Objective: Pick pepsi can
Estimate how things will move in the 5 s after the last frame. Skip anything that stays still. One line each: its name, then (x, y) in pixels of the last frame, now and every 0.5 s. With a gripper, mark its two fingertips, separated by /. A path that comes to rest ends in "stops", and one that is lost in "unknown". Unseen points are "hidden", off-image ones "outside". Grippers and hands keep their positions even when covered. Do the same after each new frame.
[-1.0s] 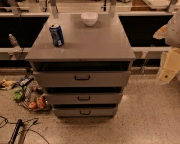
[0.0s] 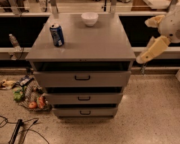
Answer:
robot gripper: (139, 60)/(146, 22) (114, 42)/(122, 13) (90, 24)/(98, 4) (82, 21)/(90, 1) (80, 23)/(89, 3) (68, 31)/(79, 14) (60, 38)/(69, 20) (57, 40)/(67, 23) (56, 41)/(66, 25) (51, 39)/(59, 26) (46, 36)/(52, 27)

